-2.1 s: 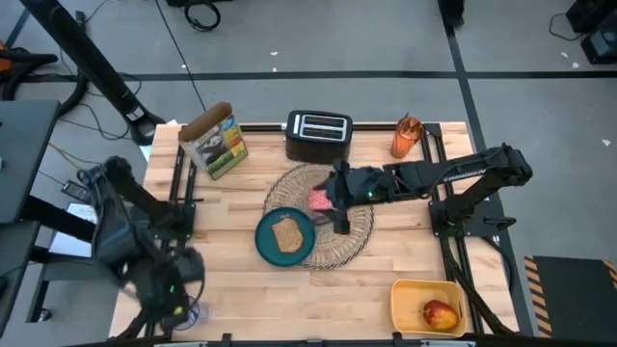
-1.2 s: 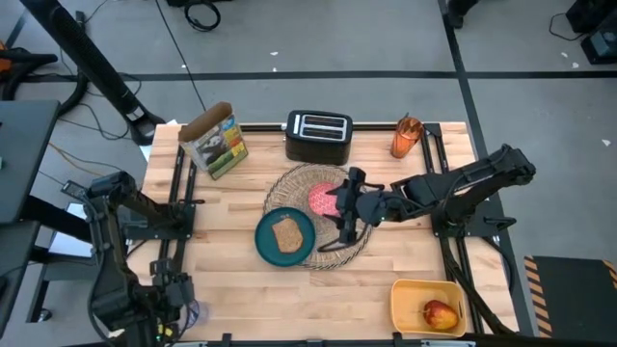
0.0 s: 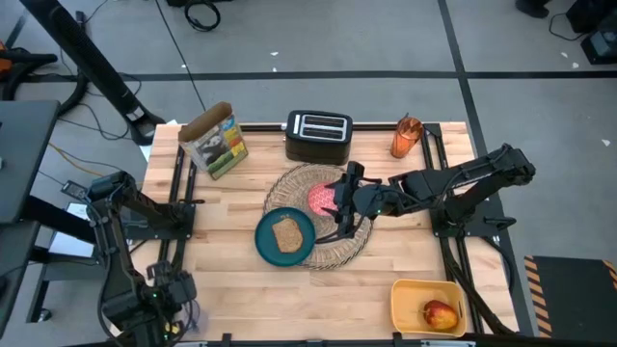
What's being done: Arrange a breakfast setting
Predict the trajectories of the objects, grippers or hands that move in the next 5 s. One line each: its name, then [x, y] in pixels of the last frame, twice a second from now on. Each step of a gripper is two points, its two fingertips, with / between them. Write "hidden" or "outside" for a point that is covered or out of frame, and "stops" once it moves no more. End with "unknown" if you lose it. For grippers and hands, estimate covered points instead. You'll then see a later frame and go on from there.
iridescent spoon with teal handle: [189, 316] [190, 321] [191, 327] [212, 297] [246, 244] [280, 191] [296, 169] [299, 169] [306, 171] [342, 188] [356, 208]
clear plastic cup: [191, 319] [193, 324] [195, 329] stops
robot's left gripper: [177, 298]/[177, 299] [175, 295]/[175, 296] [176, 301]/[176, 302] [182, 289]/[182, 290] [234, 219]/[235, 219] [275, 167]/[276, 167] [281, 171]/[282, 171] [283, 170]/[283, 170] [276, 169]/[284, 170] [228, 127]/[239, 134] [227, 121]/[238, 133]
robot's right gripper: [321, 208]/[325, 188] [321, 206]/[325, 186] [320, 202]/[323, 182] [327, 188]/[331, 167] [326, 187]/[326, 166] [302, 185]/[303, 165] [296, 174]/[298, 161] [297, 166]/[297, 164] [299, 167]/[299, 167] [354, 189]/[354, 189] [361, 211]/[362, 211]

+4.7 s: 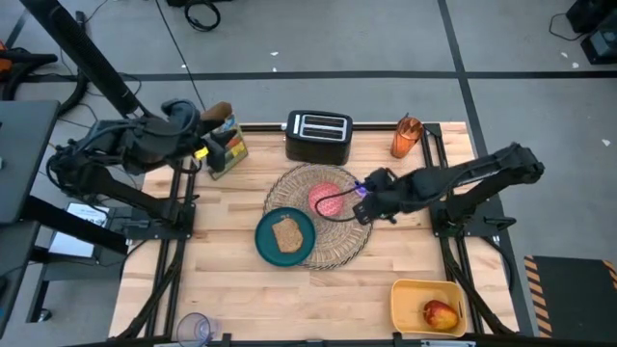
iridescent spoon with teal handle: [363, 198] [354, 214] [355, 220] stops
robot's left gripper: [225, 122]/[236, 132] [228, 123]/[239, 135] [232, 126]/[242, 137] [234, 126]/[244, 138] [242, 125]/[251, 138] [261, 114]/[271, 126] [217, 133]/[229, 143] [205, 125]/[223, 135] [217, 123]/[232, 134] [226, 128]/[229, 130] [220, 134]/[220, 134]
robot's right gripper: [367, 201]/[368, 201] [354, 217]/[355, 217] [355, 217]/[356, 217] [355, 216]/[360, 216] [356, 203]/[361, 201] [343, 192]/[347, 188] [337, 205]/[344, 194] [338, 210]/[344, 197] [338, 210]/[344, 197] [326, 187]/[329, 170] [326, 163]/[331, 145]

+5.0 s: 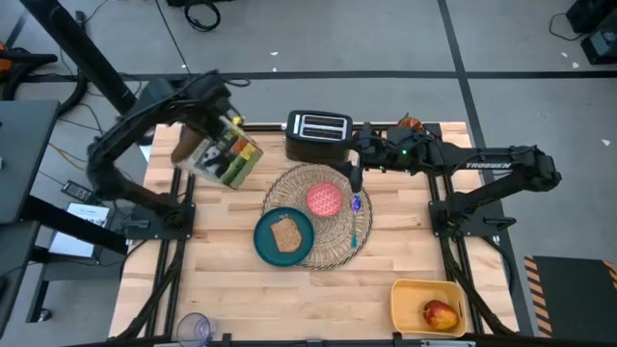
panda cereal box: [217, 150] [231, 159] [239, 164] [240, 166] [241, 168] [238, 167] [269, 173] [330, 161] [352, 167] [365, 166] [371, 163]
robot's left gripper: [220, 134]/[220, 134] [215, 147]/[215, 147] [217, 153]/[217, 153] [211, 157]/[211, 157] [218, 156]/[218, 156] [222, 150]/[222, 151] [203, 128]/[199, 138] [217, 114]/[217, 123] [244, 127]/[246, 135] [248, 134]/[249, 142] [249, 129]/[252, 138]
robot's right gripper: [326, 163]/[331, 145] [312, 177]/[317, 163] [284, 184]/[284, 169] [278, 175]/[274, 162] [277, 166]/[267, 151] [274, 165]/[267, 156] [302, 162]/[292, 155] [361, 158]/[353, 149] [383, 161]/[374, 155] [391, 155]/[384, 150] [398, 151]/[393, 145]

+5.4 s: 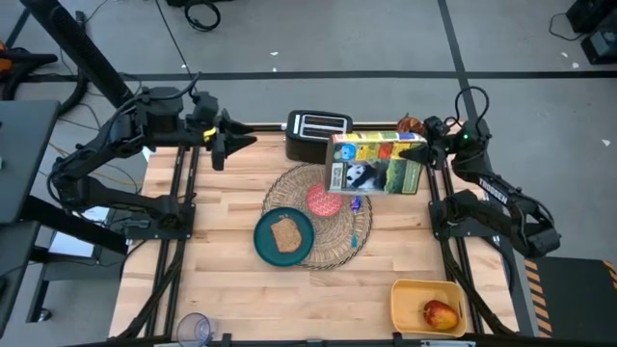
panda cereal box: [374, 163] [370, 162] [368, 166] [366, 170] [366, 173] [366, 175] stops
robot's right gripper: [398, 152]/[392, 146] [389, 153]/[387, 147] [385, 162]/[383, 155] [383, 164]/[382, 156] [385, 169]/[383, 161] [385, 170]/[383, 162] [384, 170]/[383, 161] [384, 169]/[383, 161] [383, 172]/[383, 164] stops

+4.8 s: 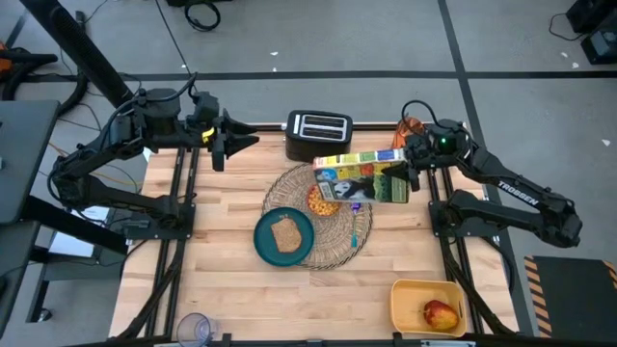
panda cereal box: [361, 176] [366, 179] [375, 177] [379, 163] [397, 125] [396, 107] [391, 93] [385, 87] [368, 93] [357, 98] [325, 103]
robot's left gripper: [257, 131]/[259, 139] [257, 131]/[259, 139] [258, 122]/[260, 131] [254, 101]/[254, 111] [237, 86]/[239, 98] [284, 107]/[287, 118] [338, 112]/[340, 130] [347, 101]/[352, 118] [346, 96]/[351, 114] [345, 96]/[347, 104] [337, 100]/[337, 101]
robot's right gripper: [380, 171]/[379, 163] [384, 172]/[384, 165] [394, 170]/[394, 162] [401, 159]/[399, 151] [424, 135]/[420, 125] [489, 109]/[485, 95] [448, 106]/[443, 93] [419, 110]/[414, 99] [404, 113]/[399, 103] [391, 114]/[387, 103] [386, 144]/[376, 123]

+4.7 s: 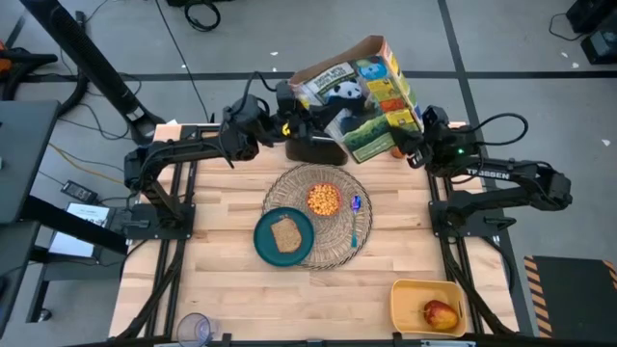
panda cereal box: [356, 99] [304, 106] [252, 112] [220, 128] [201, 130] stops
robot's left gripper: [346, 101]/[346, 104] [314, 96]/[314, 97] [236, 96]/[237, 97] [217, 128]/[219, 129] [195, 137]/[199, 137] [201, 153]/[215, 153] [195, 158]/[212, 160] [181, 170]/[198, 171] [214, 169]/[221, 177] [231, 182]/[232, 195] [247, 202]/[245, 218]
robot's right gripper: [389, 124]/[382, 110] [381, 155]/[372, 136] [383, 154]/[377, 140] [355, 160]/[352, 144] [325, 171]/[324, 154] [316, 187]/[314, 172] [326, 174]/[330, 159] [348, 147]/[361, 140] [376, 142]/[390, 134] [390, 136]/[404, 129] [391, 142]/[400, 138]

